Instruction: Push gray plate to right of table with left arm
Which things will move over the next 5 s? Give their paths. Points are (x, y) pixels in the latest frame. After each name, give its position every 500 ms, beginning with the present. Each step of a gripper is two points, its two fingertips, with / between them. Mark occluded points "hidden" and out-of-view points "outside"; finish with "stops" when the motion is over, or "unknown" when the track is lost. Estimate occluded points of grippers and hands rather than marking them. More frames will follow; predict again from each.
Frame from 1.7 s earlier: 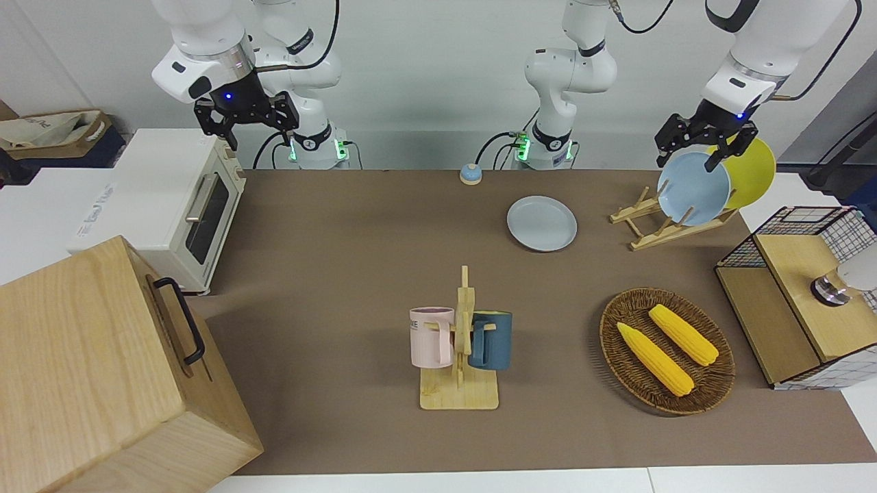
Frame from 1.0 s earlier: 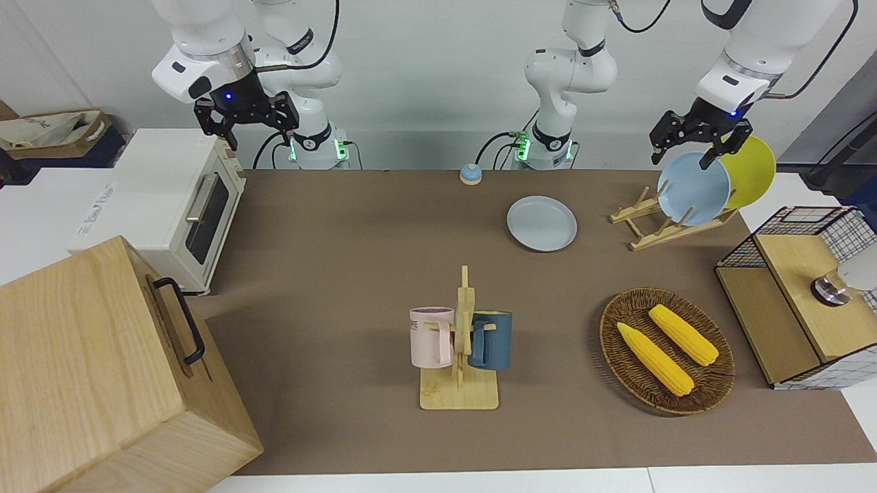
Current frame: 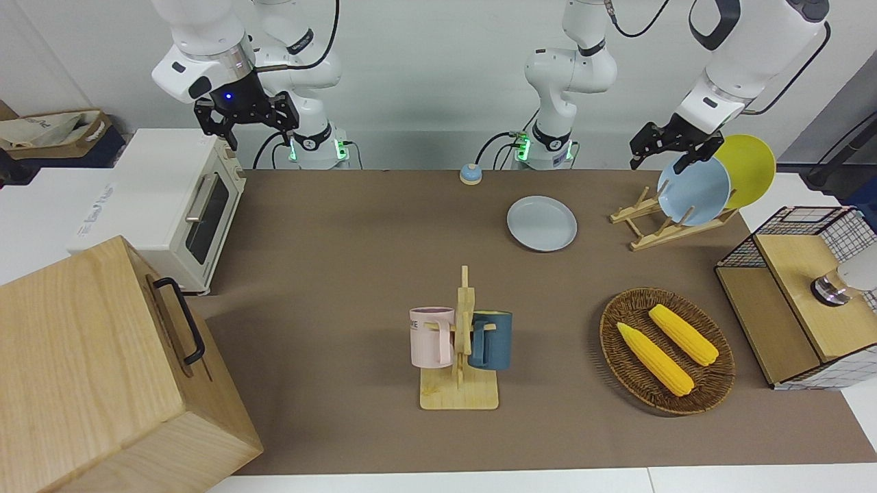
gray plate: (541, 223) (541, 223) (541, 223) (541, 223) (541, 223) (541, 223) (541, 224) (541, 225) (540, 226) (532, 227) (520, 230)
right gripper: (633, 168)/(677, 173) (613, 180)/(654, 184) (593, 191)/(632, 195) (576, 202)/(613, 206) (567, 213)/(602, 214) (564, 217)/(599, 219) (562, 221)/(594, 223) (565, 225)/(585, 226) (568, 229)/(576, 230) (561, 230)/(565, 231) (547, 230)/(551, 231)

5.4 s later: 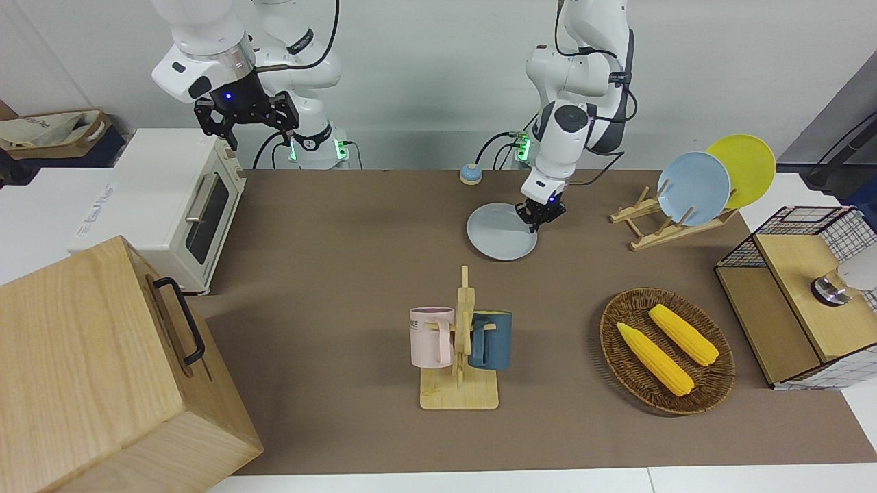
gray plate: (502, 231) (470, 232) (443, 233) (419, 233) (395, 233) (387, 233) stops
right gripper: (529, 231)/(533, 231) (498, 230)/(502, 231) (472, 230)/(476, 231) (449, 229)/(453, 230) (426, 229)/(430, 229) (413, 229)/(422, 227) (401, 226)/(436, 222) (411, 222)/(447, 217) (438, 218)/(475, 213) (474, 212)/(513, 209) (514, 206)/(556, 204)

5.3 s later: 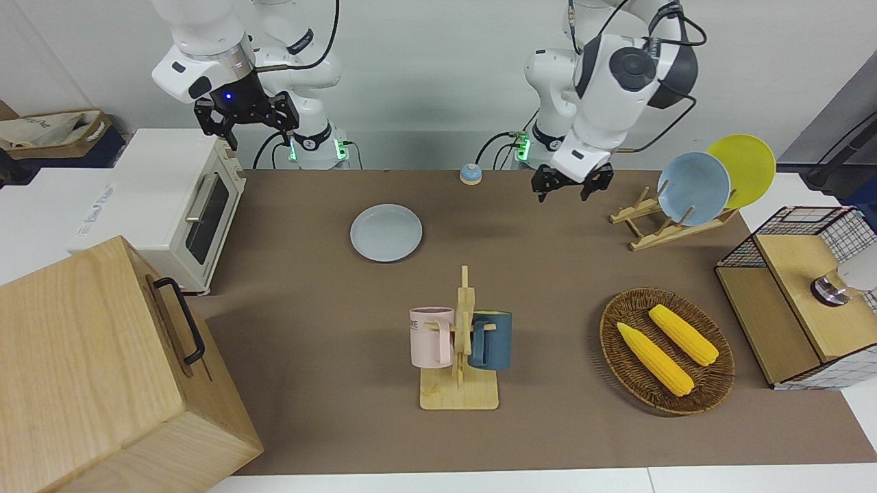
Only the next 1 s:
right gripper: (541, 201)/(584, 200) (618, 180)/(662, 186) (645, 171)/(692, 177)

